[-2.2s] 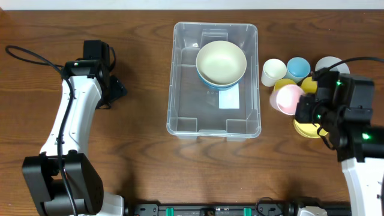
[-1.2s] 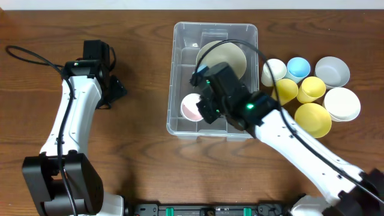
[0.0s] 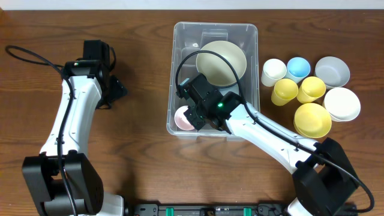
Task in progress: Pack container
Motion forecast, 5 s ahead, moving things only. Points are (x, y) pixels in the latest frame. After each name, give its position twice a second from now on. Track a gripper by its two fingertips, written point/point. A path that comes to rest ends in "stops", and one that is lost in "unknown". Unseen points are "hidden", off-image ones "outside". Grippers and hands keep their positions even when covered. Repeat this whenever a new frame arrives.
yellow cup: (284, 92) (284, 92) (284, 92) hidden hidden (284, 92) (284, 92) (281, 96) (277, 102) (273, 86) (216, 96)
robot's right gripper: (193, 110)/(194, 109) (193, 114)/(198, 110) (188, 108)/(199, 98) (272, 75)/(292, 74) (305, 80)/(322, 85) (290, 93)/(303, 99) (288, 96)/(298, 102) (287, 99)/(296, 104) (285, 106)/(286, 106) (285, 85)/(285, 85) (225, 88)/(225, 88)

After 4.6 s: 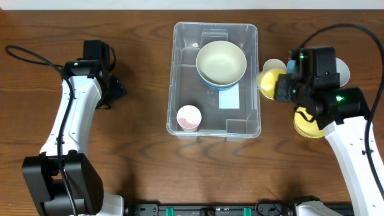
yellow cup: (273, 83) (208, 98) (191, 111) (190, 115) stops
robot's right gripper: (280, 82)/(280, 82) (218, 90)/(218, 90) (199, 103)/(199, 103) (201, 108)/(201, 108) (193, 107)/(204, 99) (271, 72)/(288, 72) (337, 75)/(352, 83) (322, 81)/(336, 88) (316, 87)/(330, 93) (317, 94)/(322, 96) (322, 94)/(322, 94)

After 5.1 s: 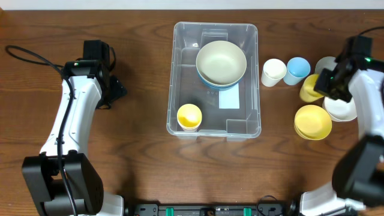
yellow cup: (313, 88) (286, 70) (211, 92) (196, 101) (196, 107) (195, 110) (194, 111) (194, 112) (192, 113) (190, 115) (190, 115)
robot's right gripper: (328, 90)/(328, 90) (295, 68)/(295, 68) (213, 85)/(213, 85) (201, 99)/(201, 99) (204, 103)/(204, 103) (204, 103)/(204, 103) (200, 106)/(200, 106) (202, 104)/(202, 104) (196, 108)/(208, 100) (201, 98)/(214, 91) (280, 59)/(294, 61)

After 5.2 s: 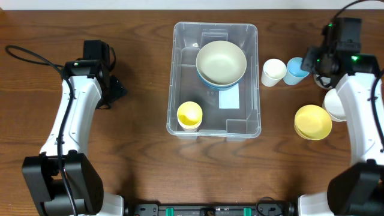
blue cup: (297, 70) (297, 70) (296, 72) (309, 53) (256, 68) (203, 82) (194, 91) (192, 94) stops
robot's right gripper: (307, 58)/(321, 63) (301, 69)/(312, 73) (307, 74)/(307, 74) (317, 55)/(317, 55) (225, 69)/(225, 69) (208, 78)/(208, 78) (196, 89)/(205, 85) (207, 75)/(217, 71) (289, 47)/(301, 49) (284, 61)/(294, 63) (278, 72)/(279, 72)

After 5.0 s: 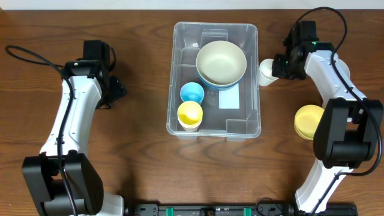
white cup: (270, 72) (272, 72) (245, 70) (215, 79) (199, 86) (195, 88) (191, 91) stops
robot's right gripper: (278, 72)/(279, 72) (285, 71)/(285, 71) (274, 60)/(274, 60) (215, 78)/(215, 78) (210, 81)/(210, 81) (203, 84)/(203, 84) (200, 87)/(209, 83) (239, 77)/(252, 74) (325, 80)/(340, 86) (315, 115)/(328, 123) (318, 123)/(330, 133)

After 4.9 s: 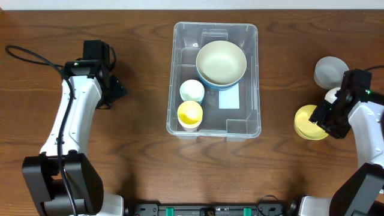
yellow bowl: (313, 122) (313, 122) (313, 122) (309, 122) (300, 104) (266, 82) (226, 104) (228, 107) stops
robot's right gripper: (314, 121)/(327, 131) (328, 126)/(339, 137) (323, 131)/(331, 139) (321, 135)/(322, 136) (319, 111)/(319, 111) (272, 77)/(272, 77) (241, 98)/(241, 98) (235, 102)/(243, 100) (311, 74)/(334, 82) (351, 96)/(372, 121) (341, 113)/(352, 132)

